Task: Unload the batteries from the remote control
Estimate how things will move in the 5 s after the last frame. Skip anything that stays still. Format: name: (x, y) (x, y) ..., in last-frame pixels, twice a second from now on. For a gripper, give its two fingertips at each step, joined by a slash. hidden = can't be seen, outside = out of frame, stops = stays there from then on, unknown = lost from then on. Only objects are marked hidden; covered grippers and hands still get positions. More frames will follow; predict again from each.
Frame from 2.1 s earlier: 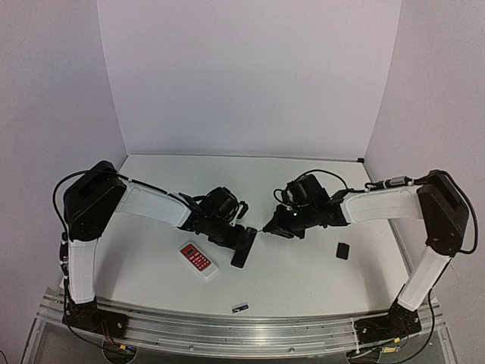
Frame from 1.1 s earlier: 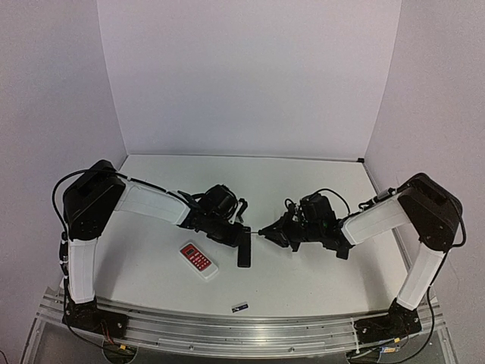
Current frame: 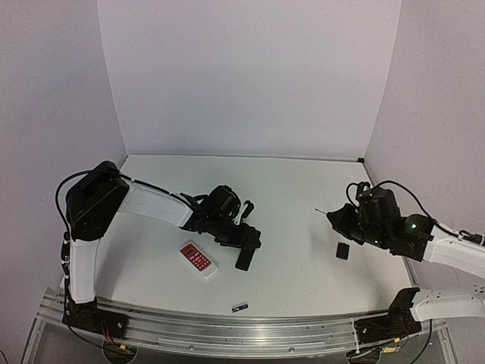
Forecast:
black remote control: (248, 251) (253, 254) stops
black and yellow screwdriver: (336, 218) (337, 222) (331, 227) (320, 233) (315, 238) (314, 239) (315, 237) (318, 238) (320, 247) (318, 256) (317, 259)
robot's left gripper: (243, 244)/(259, 246) (257, 247)/(274, 248) (234, 214)/(261, 218) (182, 232)/(213, 233) (172, 230)/(203, 227) (163, 254)/(193, 250) (178, 262)/(208, 251) (182, 261)/(208, 255) (188, 257)/(206, 253) (187, 255)/(205, 251) (187, 253)/(204, 248)
robot's right gripper: (331, 216)/(334, 218) (336, 219)/(339, 220) (325, 226)/(329, 226) (315, 236)/(319, 236) (309, 236)/(313, 237) (309, 238)/(313, 238) (310, 237)/(313, 237) (314, 231)/(317, 231) (315, 244)/(319, 244) (314, 259)/(324, 259) (309, 242)/(332, 241)

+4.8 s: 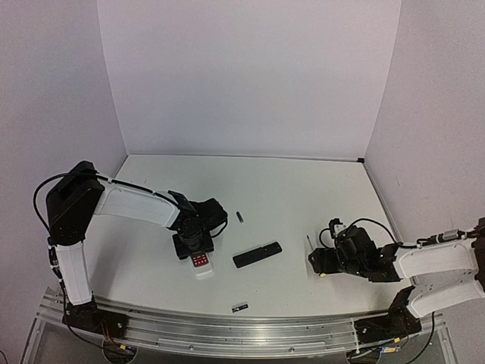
white remote with red keypad: (199, 258) (197, 246) (212, 195) (217, 187) (214, 187) (241, 219) (242, 231) (243, 235) (235, 234) (227, 222) (225, 217)
white battery cover: hidden hidden hidden hidden hidden (255, 236) (259, 243) (262, 244) (256, 239) (250, 224) (249, 218)
robot's left gripper: (187, 255)/(205, 250) (188, 239)/(205, 233) (214, 182)/(219, 180) (220, 171)/(217, 175) (217, 171)/(214, 175) (203, 196)/(217, 189) (225, 230)/(237, 221) (233, 230)/(234, 228) (223, 226)/(225, 224) (211, 215)/(211, 215) (209, 213)/(209, 213)
robot's right gripper: (310, 256)/(332, 255) (298, 231)/(319, 230) (243, 211)/(249, 212) (215, 211)/(215, 210) (215, 213)/(215, 210) (243, 243)/(252, 234) (255, 253)/(260, 238) (259, 254)/(262, 237) (248, 242)/(265, 221) (244, 224)/(260, 222) (240, 221)/(249, 220)

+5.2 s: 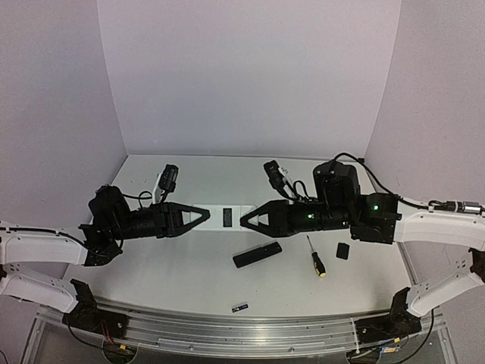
white remote with red keypad: (224, 218) (222, 218) (224, 221) (222, 223) (210, 233) (202, 247) (205, 253) (204, 255) stops
white battery cover: (249, 218) (251, 219) (255, 221) (260, 223) (288, 222) (315, 222) (314, 228) stops
robot's left gripper: (209, 214)/(208, 213) (207, 213)/(206, 213) (208, 218)/(208, 217) (211, 218)/(212, 217) (190, 225)/(192, 223) (194, 245)/(196, 243) (197, 247)/(199, 245) (184, 253)/(197, 247) (172, 246)/(193, 237) (165, 232)/(186, 223) (166, 227)/(186, 216)
robot's right gripper: (242, 221)/(247, 221) (243, 219)/(247, 219) (249, 222)/(255, 222) (254, 225)/(255, 225) (293, 209)/(294, 209) (317, 221)/(318, 221) (314, 226)/(316, 228) (315, 226)/(323, 232) (317, 218)/(333, 231) (313, 232)/(336, 238) (314, 268)/(334, 265)

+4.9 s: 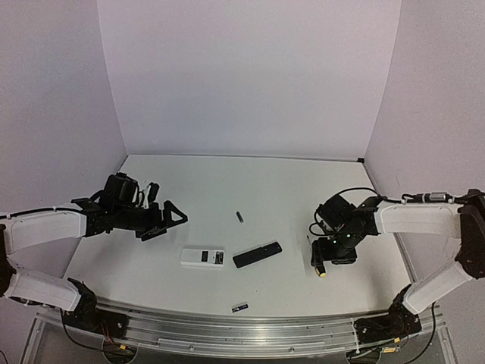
black and yellow screwdriver: (317, 259) (317, 259) (317, 259) (279, 262) (270, 256) (270, 256) (269, 255) (267, 248) (263, 234) (264, 232) (272, 233)
robot's left gripper: (165, 229)/(186, 218) (167, 232)/(186, 220) (174, 230)/(190, 217) (228, 238)/(237, 225) (239, 252)/(244, 242) (244, 249)/(246, 245) (244, 249)/(244, 249) (234, 242)/(234, 242) (229, 234)/(229, 234) (227, 233)/(227, 233) (214, 237)/(225, 233)
robot's right gripper: (313, 263)/(334, 261) (312, 268)/(324, 266) (314, 267)/(319, 266) (291, 272)/(293, 266) (283, 264)/(284, 256) (283, 264)/(284, 257) (278, 273)/(285, 243) (279, 234)/(296, 227) (263, 229)/(268, 232) stops

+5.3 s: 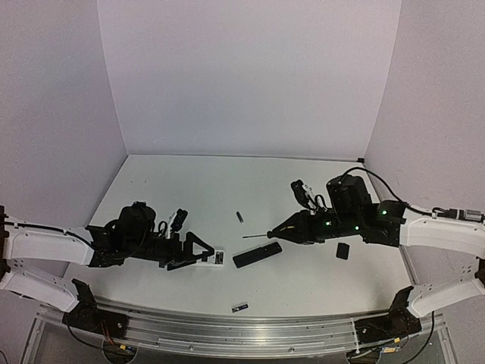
black and yellow screwdriver: (276, 234) (278, 235) (279, 234) (271, 239) (254, 247) (244, 249) (239, 249) (238, 250) (238, 251) stops
robot's left gripper: (196, 259)/(213, 251) (188, 271)/(210, 262) (191, 262)/(215, 253) (196, 254)/(219, 247) (185, 259)/(204, 255) (192, 256)/(210, 251) (199, 253)/(212, 249) stops
robot's right gripper: (275, 233)/(278, 233) (276, 234)/(279, 234) (277, 233)/(280, 233) (270, 238)/(273, 237) (249, 245)/(252, 244) (244, 248)/(247, 247) (236, 250)/(240, 248) (235, 251)/(239, 249) (235, 253)/(239, 252) stops

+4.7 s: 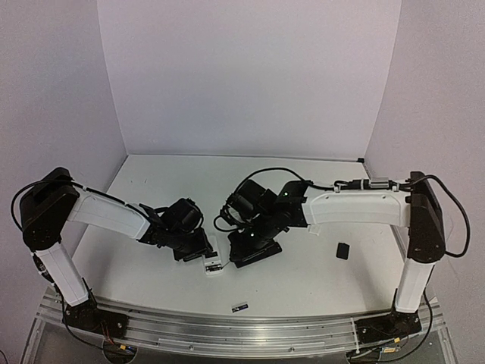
white remote with red keypad: (211, 255) (212, 255) (212, 255) (212, 253) (212, 253) (211, 253) (211, 253) (211, 253) (211, 253) (215, 249) (217, 224)
black and yellow screwdriver: (237, 253) (236, 254) (240, 256) (241, 258) (233, 251) (239, 247) (261, 248) (286, 249) (295, 250) (297, 248) (300, 249)
robot's left gripper: (201, 255)/(211, 250) (201, 255)/(210, 251) (202, 255)/(210, 251) (202, 253)/(209, 250) (203, 251)/(209, 248) (203, 250)/(208, 248) (199, 254)/(219, 246) (195, 252)/(223, 249) (201, 250)/(223, 252) (208, 246)/(224, 247) (212, 222)/(227, 218)
robot's right gripper: (234, 256)/(238, 254) (233, 256)/(237, 254) (237, 255)/(241, 255) (239, 258)/(243, 258) (233, 246)/(236, 247) (229, 247)/(232, 247) (254, 246)/(257, 246) (287, 247)/(290, 246) (292, 248)/(295, 248) (293, 247)/(297, 246) (298, 247)/(301, 247)

